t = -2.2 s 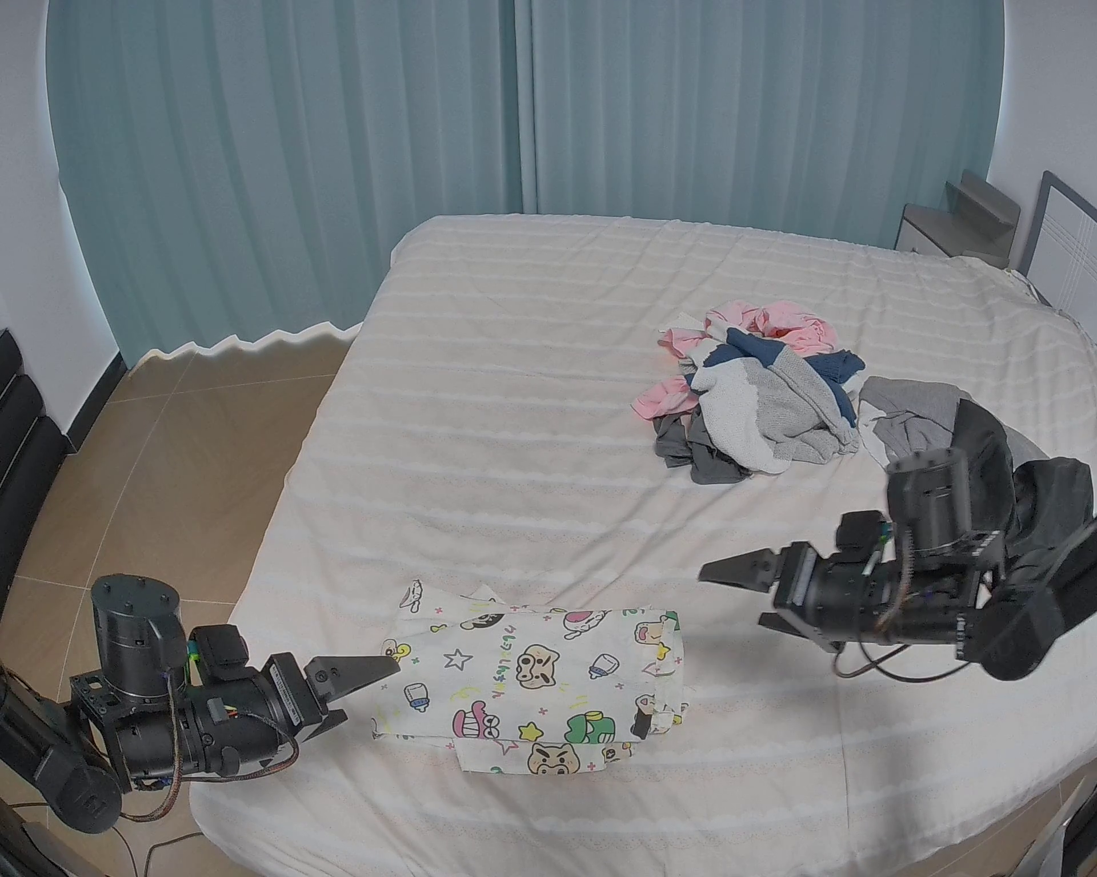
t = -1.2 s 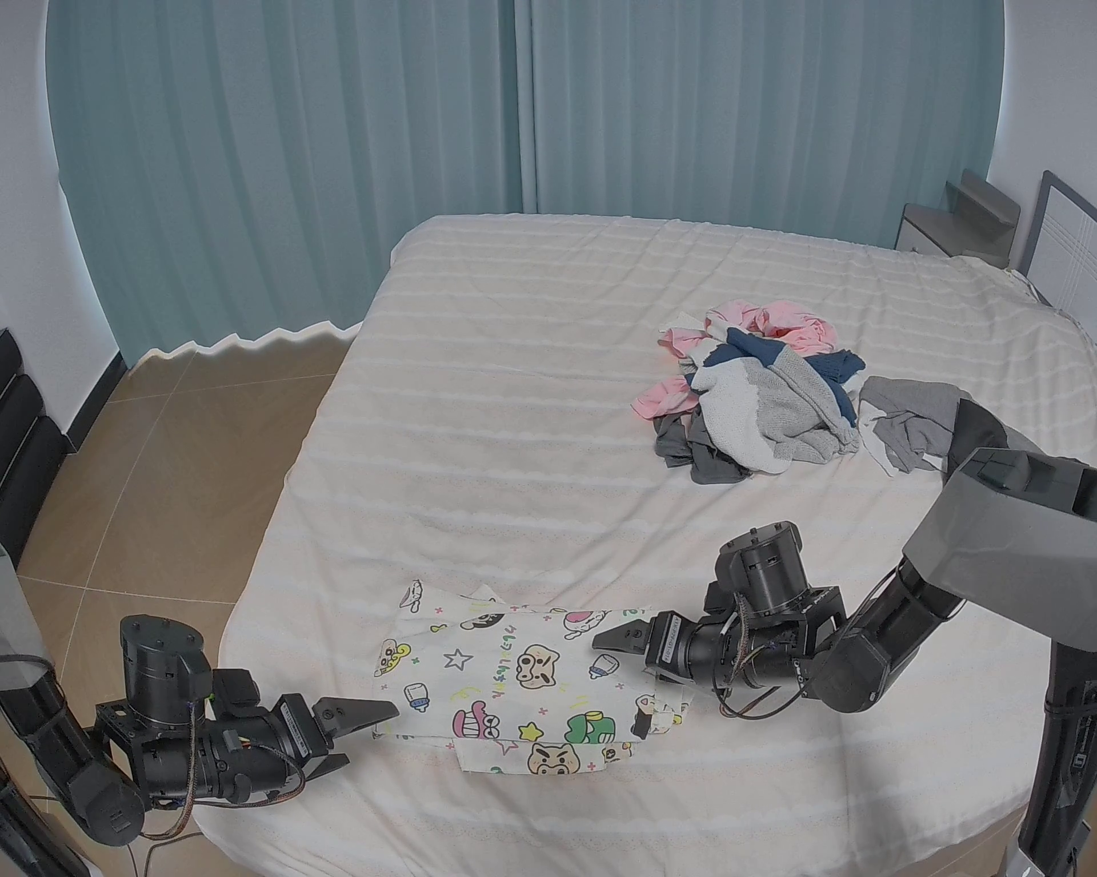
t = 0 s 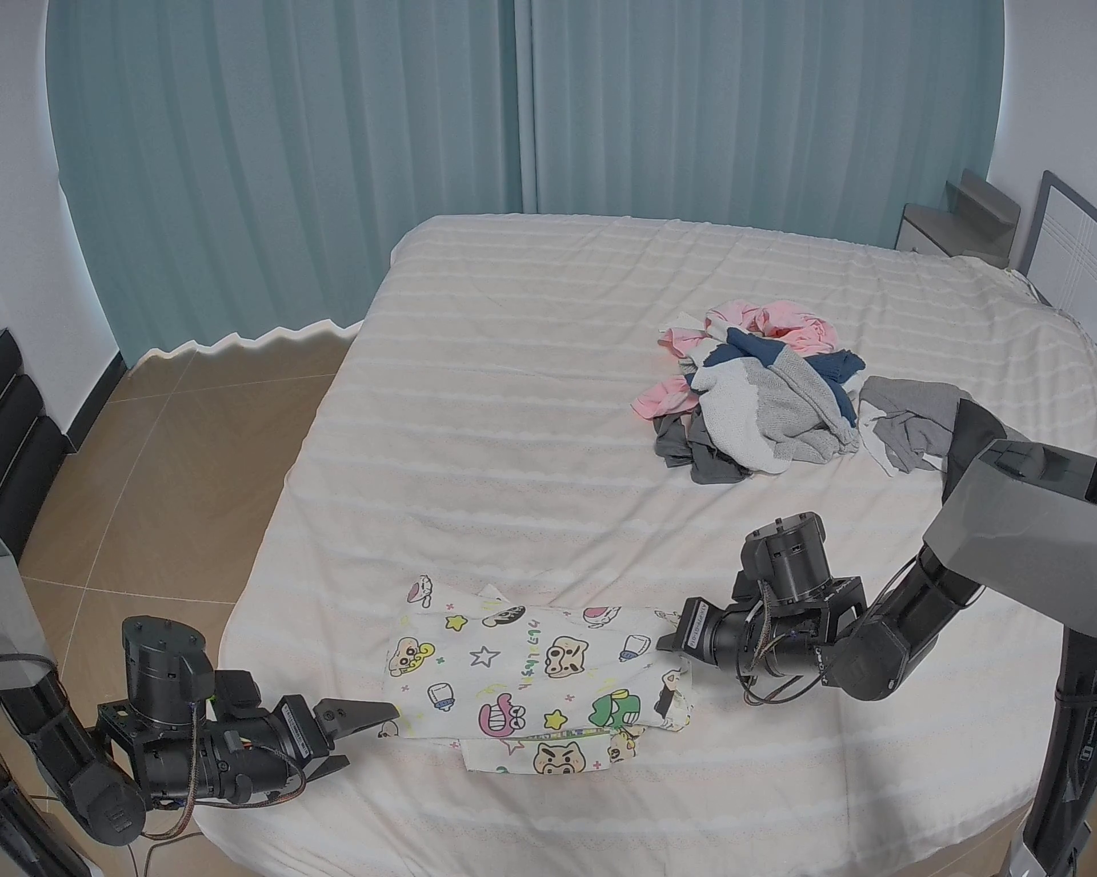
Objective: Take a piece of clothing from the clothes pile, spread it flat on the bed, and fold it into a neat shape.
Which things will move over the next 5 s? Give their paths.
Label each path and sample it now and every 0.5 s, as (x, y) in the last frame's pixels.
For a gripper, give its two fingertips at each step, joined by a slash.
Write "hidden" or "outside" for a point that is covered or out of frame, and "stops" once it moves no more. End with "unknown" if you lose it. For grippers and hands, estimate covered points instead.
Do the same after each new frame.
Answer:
white cartoon-print shirt: (540, 677) (537, 678) (537, 678) (537, 678) (537, 678) (533, 678) (531, 680) (530, 673) (532, 662) (533, 651) (542, 655)
robot's left gripper: (345, 758)/(391, 712) (344, 742)/(389, 696) (326, 646)/(388, 619) (361, 650)/(418, 639) (387, 663)/(436, 645) (401, 660)/(452, 645) (413, 664)/(445, 654) (417, 652)/(420, 650) (409, 636)/(413, 635) (405, 620)/(408, 618) (413, 630)/(417, 628)
robot's right gripper: (658, 635)/(661, 636) (642, 628)/(692, 654) (653, 625)/(716, 653) (637, 627)/(699, 653) (601, 646)/(664, 667) (576, 655)/(641, 673) (590, 665)/(606, 669) (593, 653)/(599, 655) (608, 637)/(614, 640) (617, 624)/(623, 626) (629, 629)/(635, 632)

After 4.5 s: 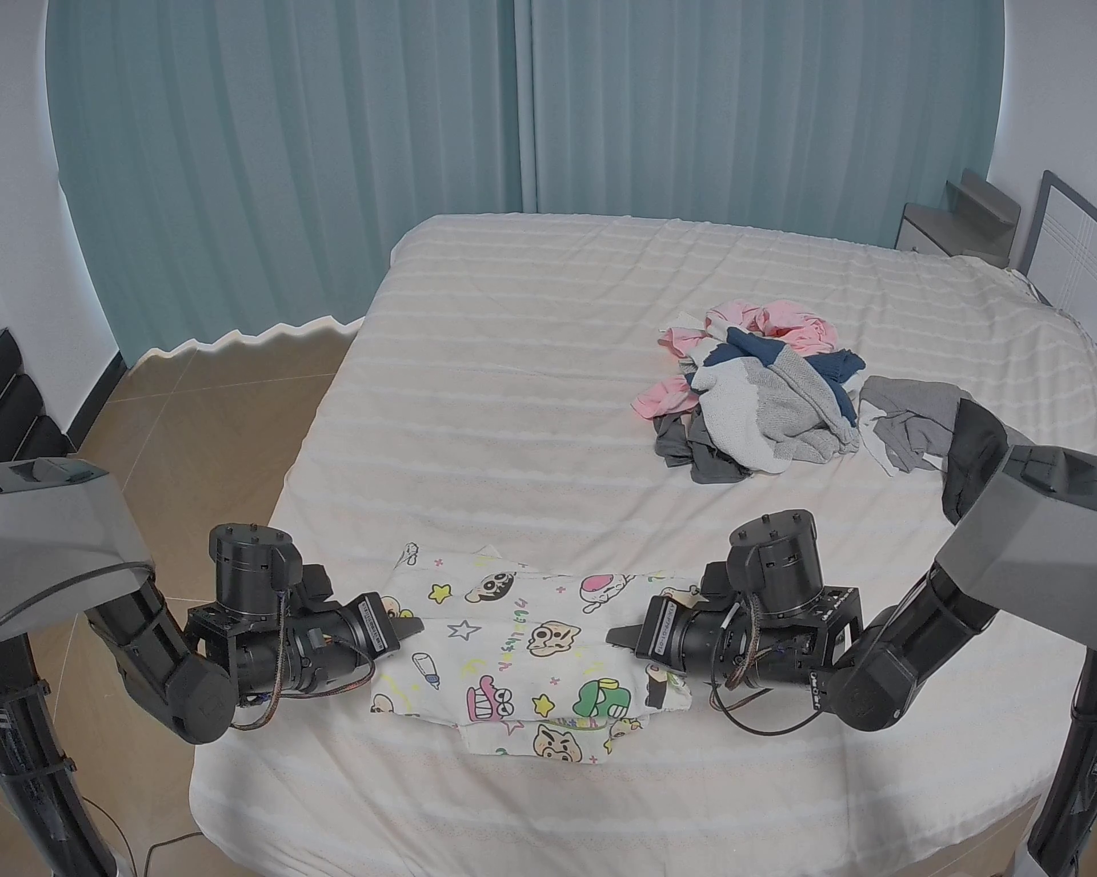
white cartoon-print shirt: (533, 651) (542, 655) (550, 659) (559, 663) (571, 669) (580, 680) (585, 698) (590, 716) (593, 721) (593, 735) (590, 738)
robot's left gripper: (405, 620)/(408, 618) (413, 630)/(417, 628) (422, 635)/(426, 634) (431, 641)/(435, 639) (448, 651)/(452, 649) (459, 669)/(463, 667) (466, 699)/(470, 698) (465, 705)/(469, 704) (464, 710)/(468, 709) (462, 730)/(466, 729) (452, 737)/(474, 731)
robot's right gripper: (617, 624)/(623, 626) (629, 629)/(635, 632) (633, 624)/(639, 627) (646, 618)/(652, 621) (655, 622)/(660, 625) (661, 633)/(666, 636) (671, 663)/(677, 666) (674, 671)/(680, 674) (676, 672)/(682, 675) (684, 686)/(689, 689) (676, 698)/(698, 706)

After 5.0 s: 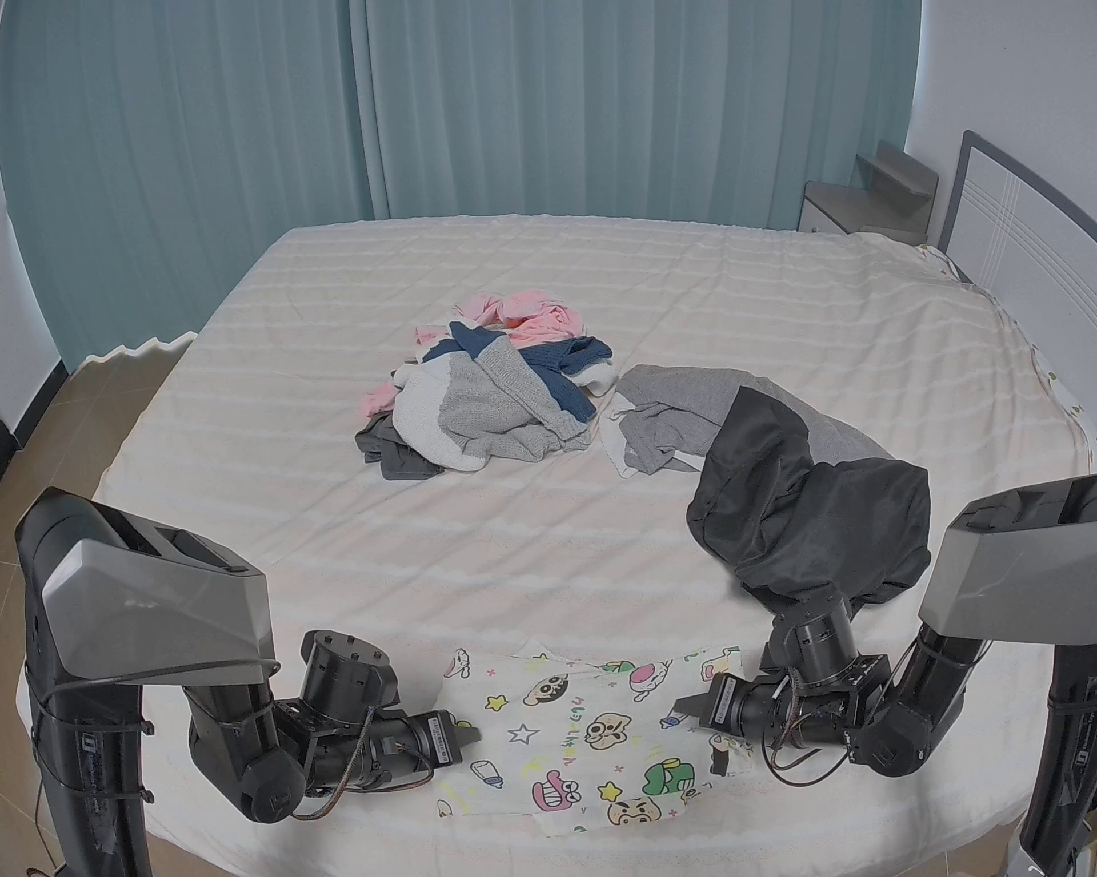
robot's left gripper: (452, 737)/(474, 731) (424, 732)/(493, 713) (376, 671)/(446, 644) (262, 617)/(328, 579) (126, 648)/(181, 622) outside/(26, 679) (45, 732)/(116, 769) (55, 738)/(133, 784) stops
robot's right gripper: (676, 698)/(698, 706) (664, 685)/(727, 710) (722, 649)/(781, 679) (876, 611)/(920, 646) (1013, 642)/(1040, 660) (1066, 692)/outside (1029, 731)/(1084, 691) (1031, 736)/(1090, 691) stops

